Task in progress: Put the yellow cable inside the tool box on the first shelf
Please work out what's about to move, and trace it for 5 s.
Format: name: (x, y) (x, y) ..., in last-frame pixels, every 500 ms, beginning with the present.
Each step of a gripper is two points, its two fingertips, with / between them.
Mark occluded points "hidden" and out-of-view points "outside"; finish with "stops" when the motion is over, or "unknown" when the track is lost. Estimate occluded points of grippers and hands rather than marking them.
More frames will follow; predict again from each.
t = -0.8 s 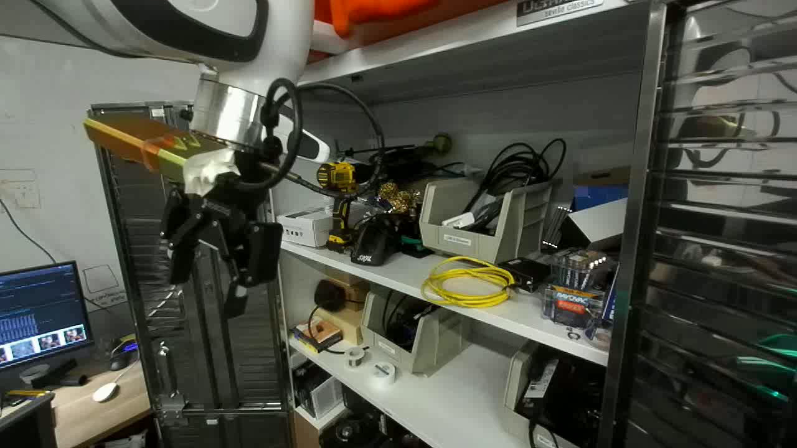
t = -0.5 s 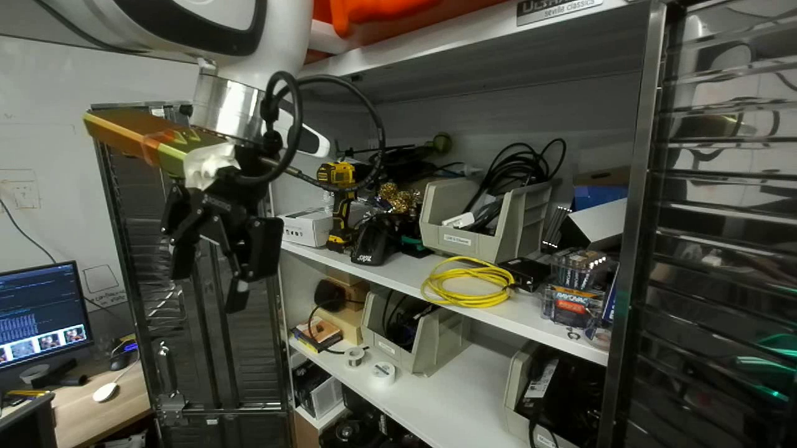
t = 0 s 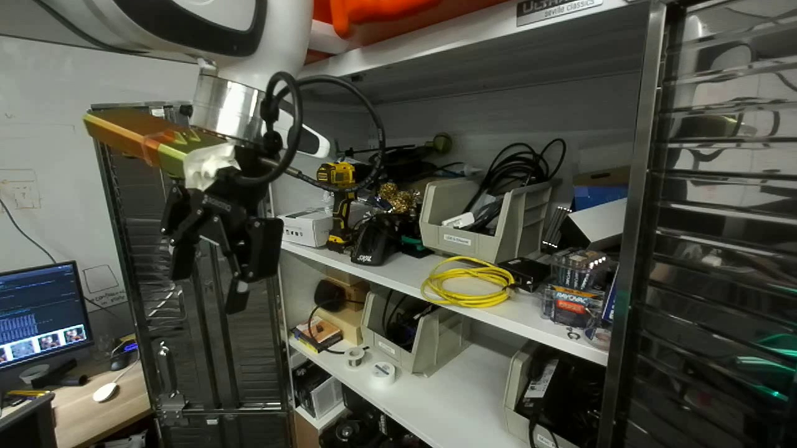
coiled yellow cable: (468, 281) (468, 281) (468, 281) (468, 281) (468, 281) (468, 281) (474, 284) (468, 289) (426, 295) (409, 300) (422, 247)
gripper: (237, 310)/(184, 281) (269, 340)/(213, 316) (370, 336)/(315, 332) (440, 295)/(388, 304) (463, 279)/(416, 296) (459, 294)/(420, 309) (455, 296)/(441, 302) (445, 302)/(439, 304) (395, 300)/(389, 302) (378, 299)/(372, 300) (391, 246)/(385, 246)

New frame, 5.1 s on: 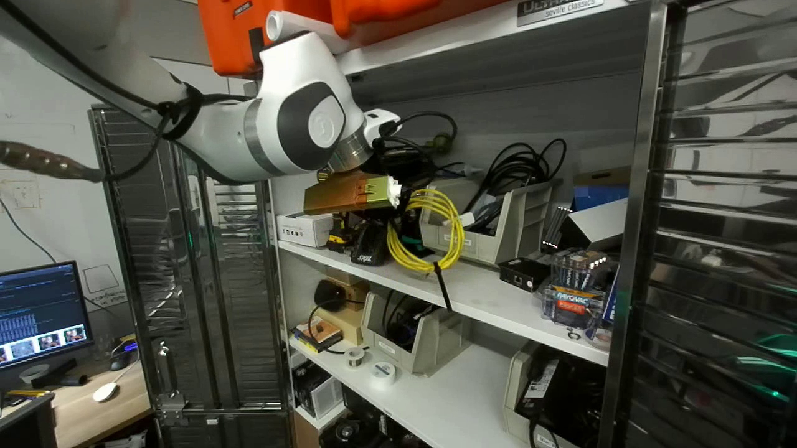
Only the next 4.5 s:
coiled yellow cable: (426, 231) (455, 194) (474, 161) (485, 166) (489, 172) (488, 178) (484, 193) (481, 205) stops
gripper: (397, 230)/(392, 231) (428, 194)/(424, 195) (449, 156)/(445, 157) (459, 160)/(455, 161) (469, 174)/(465, 175) (484, 181)/(464, 186) (490, 160)/(458, 167) (472, 162)/(441, 167) (429, 178)/(397, 180) (390, 211)/(354, 209)

